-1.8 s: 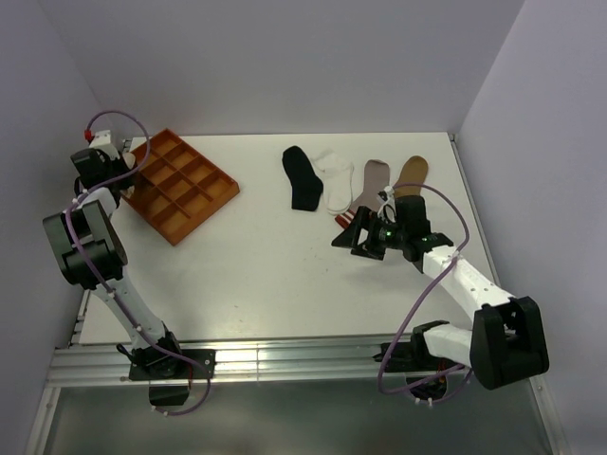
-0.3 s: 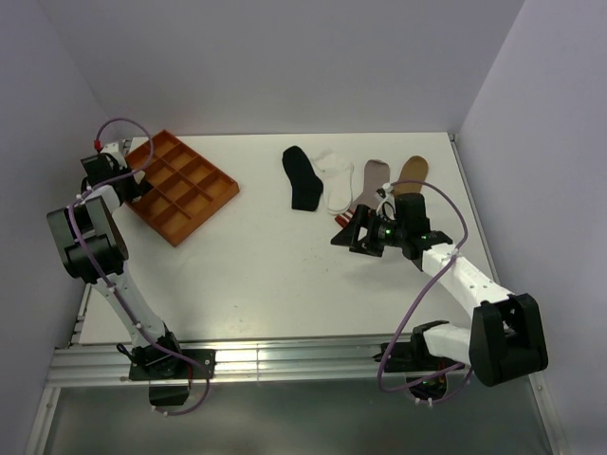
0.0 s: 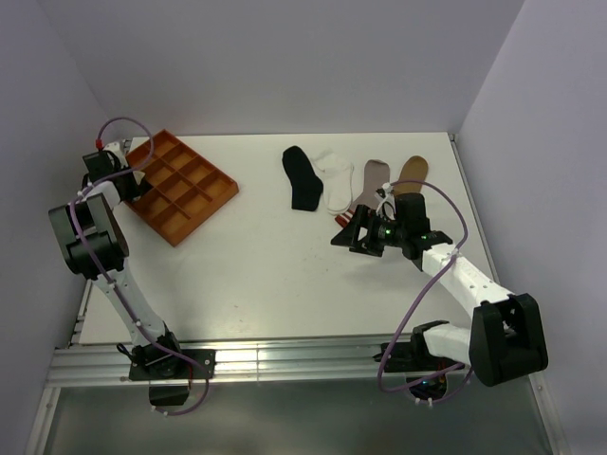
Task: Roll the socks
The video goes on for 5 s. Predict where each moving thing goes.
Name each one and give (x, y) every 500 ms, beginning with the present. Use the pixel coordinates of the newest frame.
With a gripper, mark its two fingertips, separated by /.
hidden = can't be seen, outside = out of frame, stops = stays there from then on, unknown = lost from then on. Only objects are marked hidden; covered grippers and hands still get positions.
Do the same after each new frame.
rolled beige sock: (137, 180) (137, 181) hidden hidden (133, 187) stops
robot's left gripper: (133, 193)/(138, 191) (132, 194)/(137, 193) (127, 197)/(141, 194) (123, 198)/(139, 194) (124, 197)/(134, 194) (131, 198)/(132, 198) (127, 200)/(139, 197) (122, 187)/(137, 183) (123, 179)/(135, 176) (132, 186)/(133, 186) (134, 187)/(135, 187)

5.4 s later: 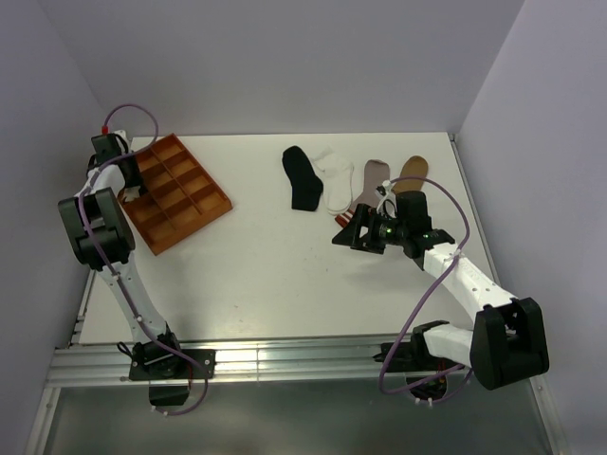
black sock: (303, 179) (303, 179) (303, 179) (303, 180) (294, 219) (287, 235) (284, 238) (284, 237) (282, 238) (276, 240) (274, 241)
robot's left gripper: (131, 185)/(139, 183) (125, 185)/(146, 178) (124, 157)/(155, 145) (166, 205)/(199, 198) (181, 219)/(212, 216) (183, 220)/(214, 217) (182, 221)/(214, 217) (182, 221)/(214, 218) (182, 221)/(214, 218) (188, 224)/(217, 217) (210, 254)/(234, 241)
robot's right gripper: (333, 240)/(351, 245) (335, 230)/(353, 236) (306, 188)/(327, 190) (296, 198)/(312, 197) (286, 246)/(302, 245) (285, 263)/(300, 253) (285, 277)/(294, 265) (285, 278)/(292, 267) (283, 270)/(283, 270) (265, 275)/(265, 275) (263, 275)/(263, 275)

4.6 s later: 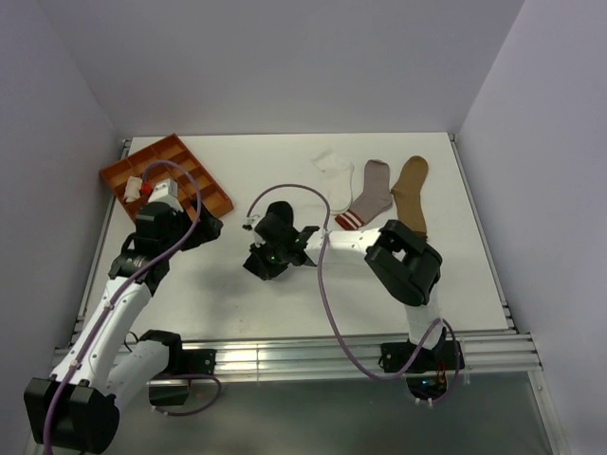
robot's left gripper: (193, 232)/(220, 223) (218, 259)/(239, 246) (231, 269)/(240, 262) (236, 271)/(244, 265) (237, 271)/(247, 262) (239, 267)/(248, 258) (241, 263)/(250, 255) (244, 261)/(244, 261) (250, 259)/(250, 259) stops

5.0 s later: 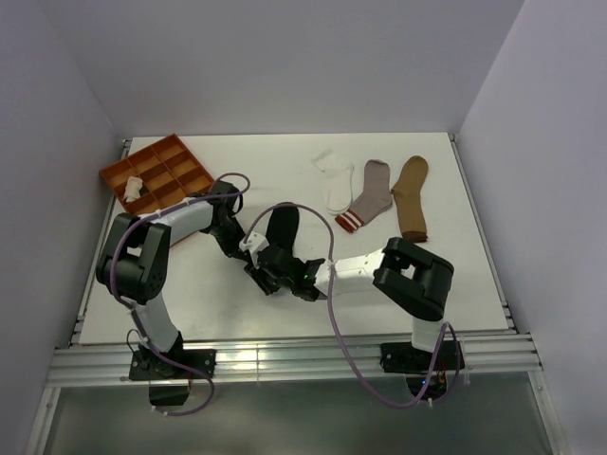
robot's left gripper: (250, 260)/(250, 260) (250, 260)/(250, 260) (251, 259)/(251, 259) (242, 253)/(257, 239) (245, 265)/(256, 257) (247, 273)/(253, 270) (256, 268)/(262, 265) (258, 267)/(263, 264) (258, 266)/(265, 263) stops
robot's right gripper: (257, 280)/(264, 271) (257, 277)/(263, 270) (258, 274)/(258, 274) (266, 272)/(266, 272) (272, 274)/(272, 274) stops

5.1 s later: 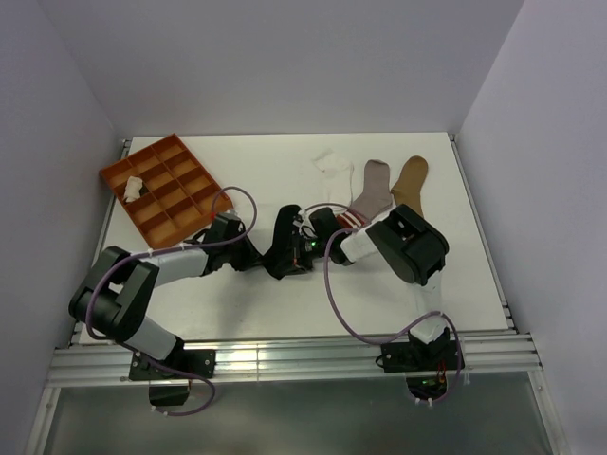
robot's right gripper: (275, 273)/(275, 273) (281, 268)/(286, 268) (277, 263)/(279, 262) (283, 265)/(284, 265) (277, 267)/(282, 265) (272, 267)/(277, 263) (276, 272)/(283, 266) (276, 271)/(284, 264) (274, 270)/(281, 264) (280, 272)/(287, 266) (282, 269)/(282, 269)

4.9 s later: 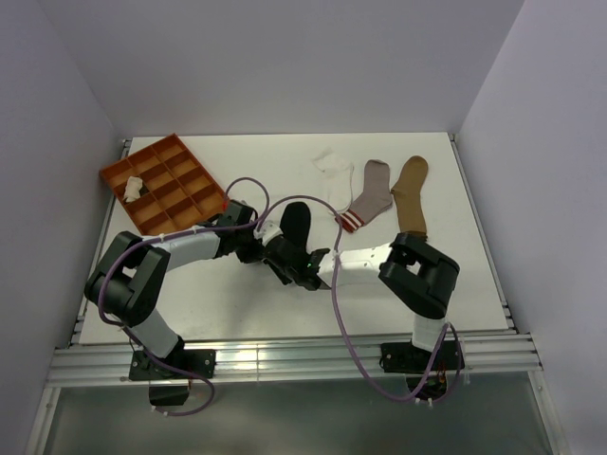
black sock: (291, 238) (288, 241) (286, 249) stops
robot's left gripper: (266, 258)/(268, 257) (245, 266)/(264, 255) (244, 270)/(261, 260) (256, 266)/(265, 260) (263, 263)/(263, 263) (263, 263)/(263, 263) (263, 264)/(263, 264) (263, 264)/(263, 264) (263, 264)/(263, 264) (263, 264)/(263, 264) (256, 268)/(264, 264)
robot's right gripper: (282, 268)/(282, 268) (278, 269)/(278, 269) (275, 278)/(275, 278) (276, 278)/(276, 278) (278, 271)/(285, 271) (269, 270)/(278, 264) (267, 278)/(275, 270) (266, 278)/(274, 271) (269, 275)/(277, 268) (268, 282)/(275, 276) (273, 277)/(273, 277)

